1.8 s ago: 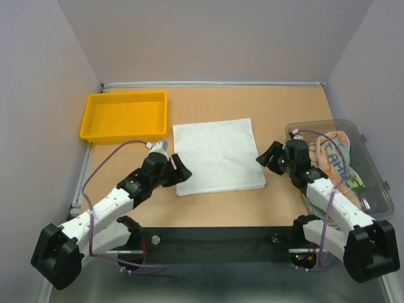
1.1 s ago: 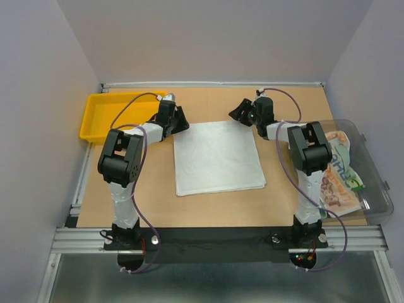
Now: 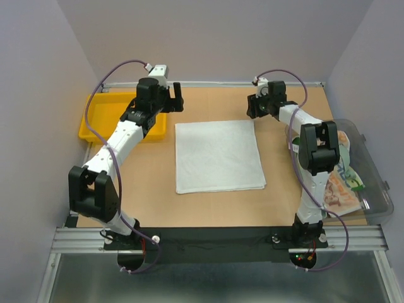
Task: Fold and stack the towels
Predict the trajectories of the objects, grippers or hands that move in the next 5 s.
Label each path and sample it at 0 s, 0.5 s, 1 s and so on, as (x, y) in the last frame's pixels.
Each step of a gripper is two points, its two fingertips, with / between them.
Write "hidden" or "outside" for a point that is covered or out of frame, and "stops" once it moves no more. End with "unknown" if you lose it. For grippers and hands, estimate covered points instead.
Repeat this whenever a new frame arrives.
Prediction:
robot's left gripper: (162, 100)/(182, 101) (160, 112)/(180, 116) (170, 107)/(187, 116) (181, 111)/(190, 118) (181, 116)/(190, 123) (180, 118)/(188, 123) (184, 121)/(186, 122) (185, 122)/(186, 122) (184, 116)/(184, 116) (185, 131)/(185, 131) (183, 155)/(183, 155)
robot's right gripper: (246, 114)/(254, 111) (246, 124)/(252, 121) (252, 122)/(252, 122) (254, 121)/(254, 121) (254, 121)/(254, 121) (254, 121)/(254, 121) (254, 121)/(254, 121) (255, 118)/(255, 118) (255, 113)/(255, 113) (259, 123)/(259, 123) (260, 143)/(260, 143)

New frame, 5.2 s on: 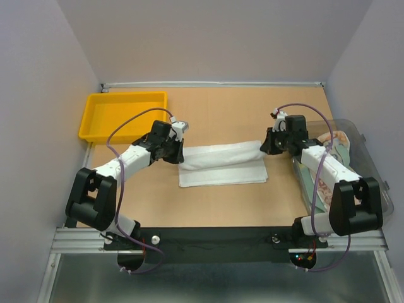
robot's left gripper: (183, 160)/(183, 160) (183, 160)/(183, 160) (182, 160)/(182, 160) (182, 168)/(185, 169) (176, 154)/(194, 156) (185, 184)/(197, 183) (183, 169)/(196, 166) (183, 168)/(193, 165) (177, 166)/(191, 161) (146, 142)/(165, 136) (134, 150)/(154, 143)
robot's right gripper: (260, 149)/(260, 149) (261, 152)/(261, 152) (262, 158)/(262, 158) (262, 162)/(264, 162) (258, 152)/(266, 153) (254, 177)/(261, 179) (256, 155)/(262, 156) (248, 148)/(252, 150) (251, 143)/(260, 146) (203, 157)/(218, 149) (185, 190)/(194, 179)

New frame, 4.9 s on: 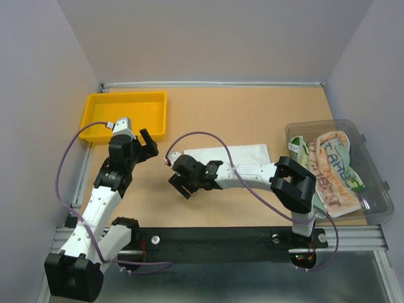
white towel: (227, 166) (229, 165) (230, 164) (229, 164) (229, 164) (228, 164) (212, 153) (188, 134) (163, 115) (152, 111) (147, 111)
robot's left gripper: (135, 149)/(155, 143) (136, 150)/(155, 144) (158, 168)/(173, 160) (177, 169)/(188, 159) (186, 170)/(195, 160) (192, 167)/(195, 164) (193, 157)/(193, 157) (172, 111)/(172, 111) (133, 103)/(133, 103) (123, 102)/(123, 102) (114, 103)/(114, 103)
robot's right gripper: (183, 190)/(193, 178) (189, 184)/(190, 182) (193, 180)/(193, 180) (192, 176)/(192, 176) (191, 177)/(191, 177) (189, 176)/(189, 176) (188, 181)/(204, 169) (206, 182)/(223, 170) (210, 189)/(227, 176) (205, 189)/(220, 175) (204, 191)/(219, 176)

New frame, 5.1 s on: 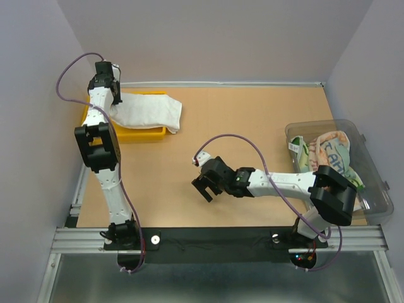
white towel: (146, 111) (142, 112) (132, 116) (128, 117) stops
robot's left gripper: (113, 104)/(113, 104) (108, 105)/(108, 105) (106, 109)/(106, 109) (104, 110)/(104, 110) (101, 108)/(103, 108) (89, 108)/(101, 109) (122, 98)/(131, 96) (154, 115)/(155, 115) (159, 114)/(160, 114) (142, 90)/(153, 88) (128, 134)/(148, 133)
robot's right gripper: (204, 191)/(219, 176) (203, 191)/(218, 176) (204, 192)/(218, 176) (205, 192)/(219, 177) (204, 192)/(218, 176) (204, 192)/(218, 176) (204, 184)/(220, 170) (211, 185)/(228, 171) (212, 182)/(230, 168) (239, 148)/(261, 142) (302, 126)/(322, 134)

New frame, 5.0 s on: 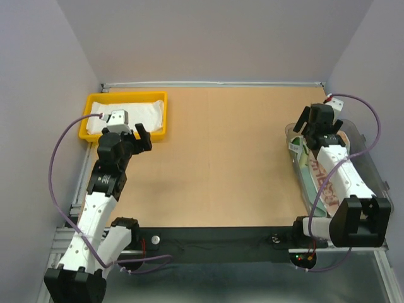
green patterned towel: (326, 167) (317, 141) (309, 114) (285, 84) (240, 122) (222, 146) (226, 151) (227, 152) (227, 152) (227, 152) (226, 149)
robot's left gripper: (128, 135)/(148, 133) (133, 135)/(152, 134) (136, 136)/(154, 135) (137, 136)/(154, 135) (137, 137)/(155, 136) (150, 140)/(166, 139) (177, 134)/(191, 131) (180, 127)/(193, 124) (181, 128)/(191, 127) (186, 127)/(189, 126) (188, 119)/(188, 119)
robot's right gripper: (302, 126)/(322, 134) (296, 143)/(304, 147) (313, 103)/(313, 103) (300, 6)/(300, 6) (229, 69)/(229, 69) (242, 177)/(253, 176) (247, 172)/(261, 172) (255, 163)/(272, 163) (259, 165)/(275, 166) (262, 165)/(275, 169) (269, 160)/(269, 160)

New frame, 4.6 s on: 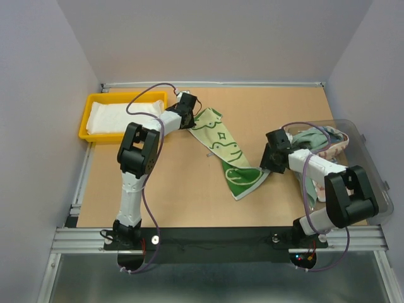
green patterned towel: (227, 152) (226, 148) (225, 143) (223, 141) (219, 150) (218, 158) (217, 164) (216, 169) stops
robot's left gripper: (188, 126)/(188, 126) (189, 107)/(189, 107) (179, 68)/(179, 68) (177, 117)/(177, 117) (170, 115)/(174, 114) (174, 102)/(190, 100) (195, 129)/(210, 130) (206, 133)/(220, 135) (193, 111)/(212, 114) (162, 116)/(183, 119) (163, 118)/(184, 122)
robot's right gripper: (263, 167)/(273, 170) (272, 148)/(272, 148) (292, 111)/(292, 111) (248, 161)/(248, 161) (224, 218)/(230, 212) (226, 176)/(239, 171) (243, 183)/(253, 181) (228, 206)/(237, 205) (228, 159)/(239, 159) (241, 125)/(249, 124) (236, 125)/(243, 123)

